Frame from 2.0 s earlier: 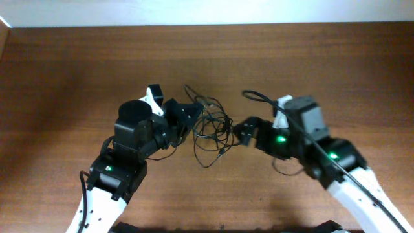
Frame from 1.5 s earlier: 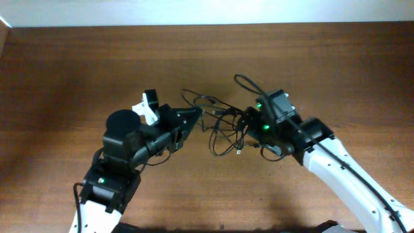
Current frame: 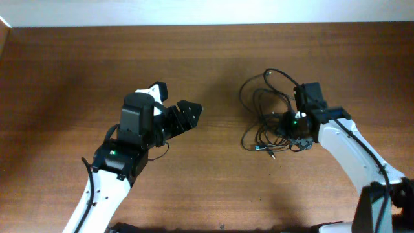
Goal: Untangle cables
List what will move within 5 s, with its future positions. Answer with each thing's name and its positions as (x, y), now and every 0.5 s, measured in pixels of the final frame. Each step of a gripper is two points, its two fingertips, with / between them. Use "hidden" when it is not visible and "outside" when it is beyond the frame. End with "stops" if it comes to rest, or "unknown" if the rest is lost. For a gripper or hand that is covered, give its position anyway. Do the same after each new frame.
thin black cable with small plugs: (266, 123) (262, 122) (260, 124) (260, 129) (251, 129) (213, 125) (141, 129) (101, 134) (77, 138) (39, 147) (56, 152)
thicker black cable: (263, 116) (259, 116) (258, 119) (259, 125) (251, 127) (238, 132) (265, 124) (282, 121) (278, 125) (275, 127) (269, 131)
thin black cable with silver USB plug: (271, 129) (266, 127) (265, 129) (266, 136) (259, 136) (252, 135) (275, 133) (289, 133) (288, 133) (288, 133) (284, 134)
robot's left gripper: (183, 116)/(200, 107) (182, 118)/(200, 110) (182, 123)/(203, 113) (234, 116)/(260, 131) (240, 113)/(240, 113) (201, 97)/(201, 97) (84, 97)/(84, 97) (106, 86)/(108, 84) outside (44, 132)/(44, 132) (51, 196)/(50, 163)
robot's right gripper: (278, 130)/(292, 138) (281, 137)/(283, 138) (253, 123)/(253, 123) (252, 111)/(252, 111) (270, 107)/(281, 113) (240, 127)/(264, 138) (271, 134)/(296, 149) (287, 135)/(312, 151) (286, 136)/(311, 152) (284, 137)/(309, 154) (280, 136)/(305, 152)

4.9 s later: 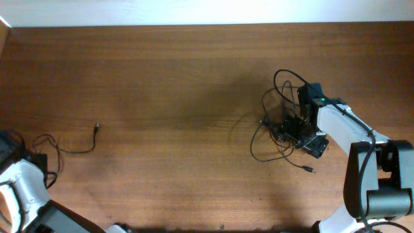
thin black cable with small plugs: (57, 150) (55, 156) (52, 157) stops
thicker black cable: (274, 128) (255, 136) (242, 128) (212, 120) (174, 106) (184, 111) (197, 106) (209, 104) (224, 110) (236, 121) (215, 117)
thin black cable with silver USB plug: (287, 133) (274, 135) (260, 118) (226, 105) (182, 90) (193, 95) (219, 89) (261, 95) (275, 97) (286, 102) (299, 99)
robot's left gripper: (36, 193)/(37, 172) (94, 167)/(97, 138) (170, 114)/(184, 111) (225, 118)/(225, 118) (170, 91)/(170, 91) (173, 86)/(173, 86) (192, 92)/(192, 92) (160, 89)/(160, 89) (166, 98)/(166, 98) (232, 135)/(232, 135) (150, 98)/(150, 98)
robot's right gripper: (283, 137)/(309, 153) (271, 144)/(276, 146) (256, 123)/(256, 123) (258, 127)/(259, 127) (253, 116)/(272, 123) (198, 113)/(222, 117) (209, 99)/(235, 116) (290, 100)/(315, 122) (297, 104)/(311, 114) (280, 84)/(281, 85) (315, 97)/(327, 104)

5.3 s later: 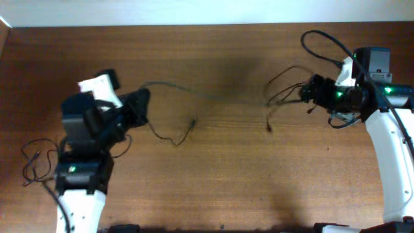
thicker black cable: (204, 109) (234, 129) (234, 129) (234, 129) (181, 96) (174, 70) (210, 122) (219, 150) (219, 152) (219, 154) (218, 157)
thin black cable with silver USB plug: (289, 96) (277, 131) (278, 131) (277, 131) (251, 132) (184, 107) (269, 154) (264, 148) stops
robot's left gripper: (148, 91)/(148, 91) (203, 110)/(203, 110) (201, 110)/(201, 110) (201, 110)/(201, 110) (138, 66)/(138, 66) (103, 12)/(103, 12) (158, 75)/(162, 73) (191, 139)/(216, 120) (148, 152)/(179, 142) (223, 125)/(246, 112) (224, 171)/(232, 157)
robot's right gripper: (300, 92)/(328, 106) (298, 95)/(318, 105) (289, 145)/(300, 154) (277, 140)/(282, 148) (339, 142)/(339, 143) (348, 152)/(348, 152) (324, 145)/(328, 149) (310, 141)/(327, 154) stops

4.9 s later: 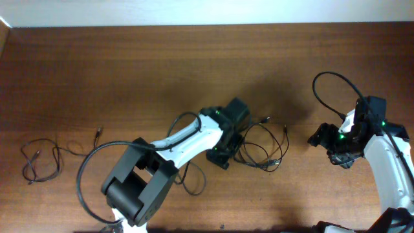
thicker black cable: (219, 157) (218, 156) (217, 156) (216, 155) (215, 155) (215, 156) (222, 159) (226, 161) (220, 157) (217, 149) (218, 147)
thin black cable with silver USB plug: (264, 148) (262, 145) (259, 142) (256, 140) (251, 140) (249, 141) (261, 143) (268, 144) (267, 150) (274, 138) (281, 129)
robot's left gripper: (226, 165)/(237, 148) (224, 159)/(227, 153) (222, 143)/(222, 143) (222, 143)/(222, 143) (223, 148)/(223, 148) (220, 149)/(221, 146) (225, 163)/(240, 143) (259, 172)/(265, 160) (247, 152)/(247, 152) (258, 119)/(258, 119) (237, 135)/(242, 134)
robot's right gripper: (309, 141)/(328, 155) (309, 141)/(328, 156) (293, 167)/(296, 169) (263, 152)/(272, 156) (257, 145)/(266, 147) (253, 146)/(253, 146) (274, 156)/(274, 156) (275, 156)/(276, 156) (272, 167)/(273, 167) (284, 157)/(284, 157) (294, 133)/(294, 133)

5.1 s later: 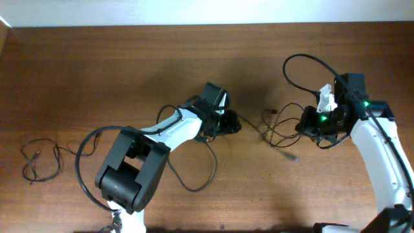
thicker black cable: (219, 146) (220, 148) (229, 157) (220, 151) (215, 138) (206, 137) (196, 139) (196, 139) (173, 98) (106, 100) (52, 101)
thin black cable with silver USB plug: (283, 128) (289, 126) (289, 134) (307, 107) (329, 121) (327, 135) (320, 145) (320, 145) (320, 145) (318, 141) (298, 128)
robot's left gripper: (227, 130)/(241, 128) (236, 137)/(259, 122) (268, 150)/(277, 123) (237, 124)/(237, 124) (233, 94)/(233, 94) (176, 90)/(176, 90) (171, 172)/(193, 147) (181, 175)/(192, 155) (166, 125)/(166, 125) (50, 82)/(50, 82) (83, 84)/(86, 57)
robot's right gripper: (297, 129)/(297, 129) (296, 120)/(297, 121) (294, 123)/(294, 123) (320, 73)/(321, 73) (373, 84)/(373, 84) (341, 107)/(341, 107) (338, 108)/(338, 108) (338, 108)/(338, 108) (338, 108)/(338, 108) (337, 100)/(337, 100) (329, 98)/(330, 98)

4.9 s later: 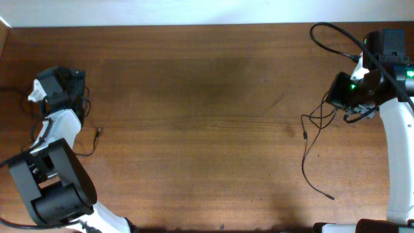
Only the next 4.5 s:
thin black cable with silver USB plug: (317, 138) (221, 91) (225, 111) (229, 109) (230, 107) (210, 98) (186, 92) (163, 88) (139, 84) (130, 81)
robot's left gripper: (73, 100)/(76, 72) (115, 35)/(132, 25) (149, 66)/(168, 55) (213, 83)/(245, 82) (231, 94)/(255, 108) (238, 116)/(238, 116) (153, 67)/(153, 67) (118, 69)/(146, 61) (94, 33)/(134, 28) (104, 80)/(141, 74)
robot's right gripper: (334, 100)/(334, 100) (232, 81)/(232, 81) (237, 104)/(244, 103) (316, 71)/(349, 84) (329, 74)/(361, 90) (329, 74)/(361, 90) (329, 74)/(361, 90) (312, 74)/(345, 87) (340, 74)/(381, 88) (384, 137)/outside

